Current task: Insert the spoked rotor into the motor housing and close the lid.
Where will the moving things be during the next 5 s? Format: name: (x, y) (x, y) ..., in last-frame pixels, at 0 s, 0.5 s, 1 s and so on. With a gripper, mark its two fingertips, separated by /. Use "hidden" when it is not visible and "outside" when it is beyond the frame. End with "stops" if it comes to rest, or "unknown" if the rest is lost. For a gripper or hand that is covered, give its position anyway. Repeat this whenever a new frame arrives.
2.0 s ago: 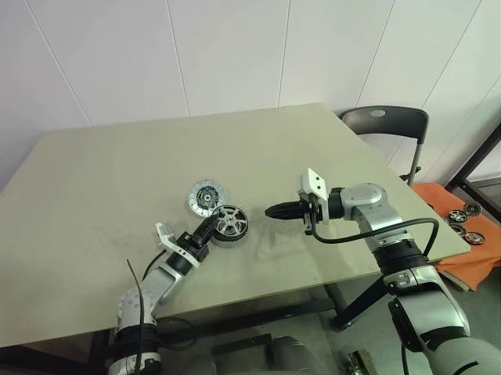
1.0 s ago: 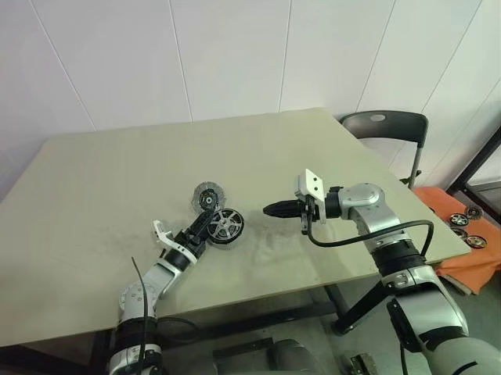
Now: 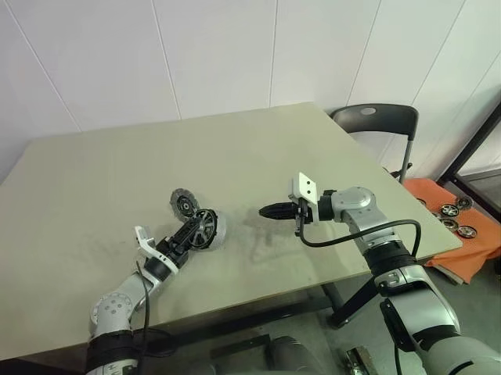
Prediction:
spoked rotor: (203, 229) (229, 227) (229, 226) stops
round motor housing: (210, 230) (229, 230) (229, 229) stops
round lid with circuit board: (185, 205) (207, 197) (206, 197) stops
left gripper: (197, 217)/(203, 222) (206, 206)/(210, 209) (187, 206)/(190, 209) (194, 227)/(204, 243) (196, 229)/(206, 246) (198, 228)/(207, 246) (198, 228)/(208, 245) (198, 228)/(208, 245) (200, 229)/(209, 246) (200, 228)/(210, 245) (203, 226)/(213, 244)
right gripper: (259, 211)/(259, 213) (258, 210)/(258, 213) (256, 210)/(256, 213) (231, 212)/(231, 215) (220, 212)/(220, 215) (218, 222)/(218, 225) (217, 223)/(217, 226) (217, 220)/(217, 223) (210, 204)/(210, 207) (217, 218)/(217, 221) (230, 207)/(231, 209)

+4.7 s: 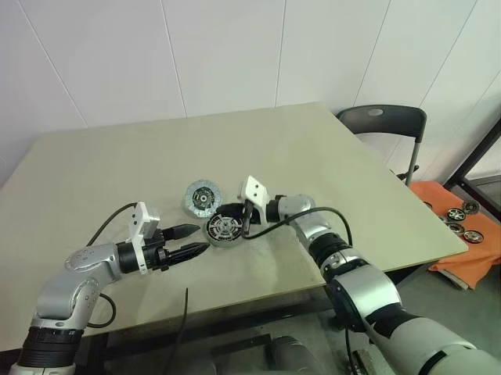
spoked rotor: (225, 227) (225, 227) (225, 227) (224, 227) (224, 227) (224, 227) (224, 227) (225, 229) (237, 226) (251, 224) (233, 237)
round motor housing: (225, 230) (225, 230) (225, 230) (224, 230) (224, 230) (224, 230) (224, 230) (225, 232) (237, 230) (251, 228) (233, 241)
round lid with circuit board: (203, 198) (203, 198) (203, 198) (202, 198) (202, 198) (202, 198) (204, 198) (204, 197) (217, 194) (240, 193) (232, 205)
left gripper: (200, 227)/(210, 245) (205, 226)/(215, 243) (204, 228)/(215, 246) (203, 230)/(214, 248) (206, 232)/(218, 250) (209, 235)/(222, 252) (209, 234)/(222, 252) (211, 234)/(224, 251) (214, 233)/(226, 249) stops
right gripper: (216, 209)/(216, 212) (239, 205)/(241, 208) (241, 214)/(244, 217) (232, 226)/(238, 230) (231, 230)/(240, 234) (231, 231)/(241, 237) (230, 229)/(241, 237) (237, 231)/(245, 239) (248, 228)/(257, 237) (260, 227)/(268, 236) (240, 240)/(244, 251)

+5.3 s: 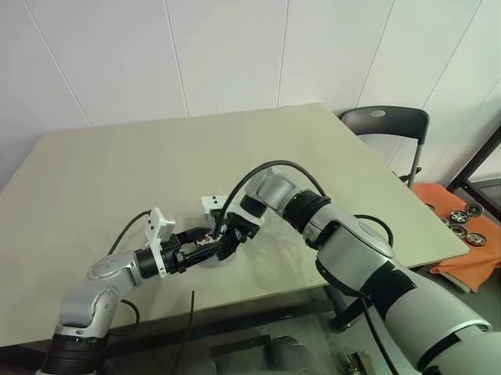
spoked rotor: (214, 245) (225, 239) (243, 232) (254, 230) (247, 230) stops
round motor housing: (214, 249) (225, 243) (242, 236) (253, 234) (247, 234) stops
round lid with circuit board: (217, 213) (221, 205) (234, 196) (242, 194) stops
right gripper: (218, 246)/(221, 260) (233, 241)/(237, 254) (252, 235)/(258, 247) (263, 233)/(270, 243) (254, 234)/(259, 245) (250, 235)/(256, 248) (242, 233)/(253, 246) (253, 229)/(265, 239) stops

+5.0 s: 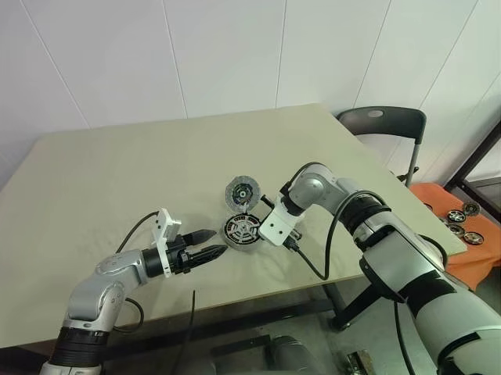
spoked rotor: (243, 230) (243, 230) (253, 234) (251, 233) (250, 227) (246, 226) (243, 224) (250, 228) (233, 231) (229, 229) (229, 227)
round motor housing: (243, 233) (243, 233) (251, 236) (250, 236) (248, 232) (246, 230) (243, 228) (250, 233) (233, 235) (229, 233) (229, 230)
round lid with circuit board: (243, 194) (243, 195) (246, 197) (244, 197) (245, 195) (249, 194) (259, 193) (271, 206) (264, 205) (259, 202) (257, 197)
right gripper: (255, 232)/(265, 240) (256, 233)/(264, 240) (266, 234)/(276, 242) (264, 234)/(272, 241) (261, 230)/(269, 238) (259, 230)/(267, 237) (256, 229)/(264, 236) (260, 233)/(268, 241) (242, 236)/(247, 245) (240, 234)/(247, 245) (239, 233)/(252, 249)

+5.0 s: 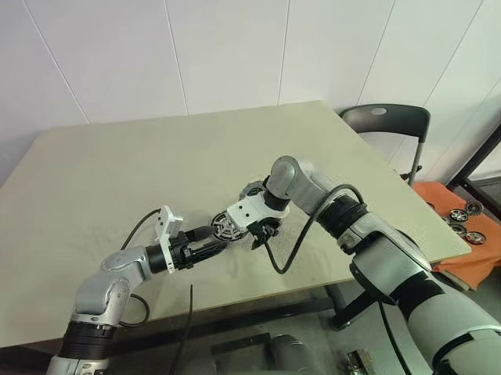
spoked rotor: (229, 227) (229, 226) (228, 226) (228, 226) (229, 229) (260, 237) (255, 235) (250, 234) (249, 232) (247, 230) (259, 230)
round motor housing: (229, 230) (229, 229) (228, 229) (227, 230) (229, 232) (258, 239) (254, 238) (249, 237) (248, 235) (247, 234) (258, 235)
round lid with circuit board: (257, 197) (256, 198) (254, 198) (252, 198) (250, 198) (251, 199) (259, 198) (255, 199) (263, 201) (271, 203) (284, 210)
left gripper: (216, 229)/(229, 242) (211, 227)/(222, 244) (206, 233)/(216, 250) (204, 237)/(214, 255) (206, 237)/(215, 255) (213, 228)/(222, 246) (214, 228)/(224, 245) (212, 232)/(222, 248) (214, 231)/(223, 248) stops
right gripper: (239, 233)/(252, 249) (241, 229)/(255, 241) (241, 229)/(253, 239) (240, 231)/(250, 239) (241, 233)/(250, 240) (272, 234)/(281, 241) (269, 235)/(279, 243) (265, 234)/(272, 241) (263, 234)/(271, 241) (261, 234)/(268, 241) (269, 235)/(276, 244)

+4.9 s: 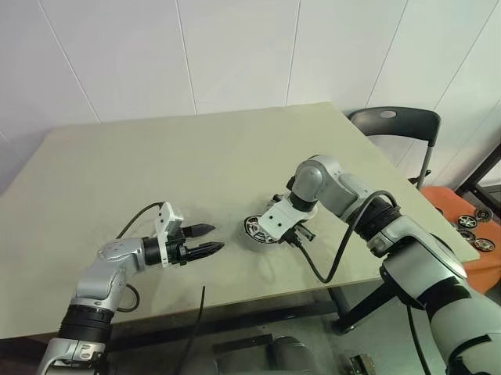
spoked rotor: (262, 229) (247, 235) (233, 232) (233, 228) (238, 228) stops
round motor housing: (261, 234) (247, 238) (233, 235) (233, 232) (238, 231) stops
round lid with circuit board: (285, 209) (279, 218) (265, 216) (267, 214) (276, 212) (278, 212) (279, 212) (281, 213) (279, 211) (270, 207) (258, 207)
left gripper: (215, 227)/(225, 244) (217, 230)/(225, 247) (215, 233)/(225, 251) (214, 232)/(225, 249) (214, 229)/(223, 246) (210, 225)/(218, 243) (206, 222)/(213, 240) (204, 226)/(211, 245) stops
right gripper: (272, 234)/(280, 242) (256, 239)/(261, 250) (243, 237)/(247, 248) (241, 232)/(247, 244) (248, 219)/(255, 233) (277, 203)/(278, 215) (307, 188)/(301, 198) (300, 200)/(296, 207) (289, 206)/(287, 211) (276, 204)/(275, 209) (263, 202)/(262, 207)

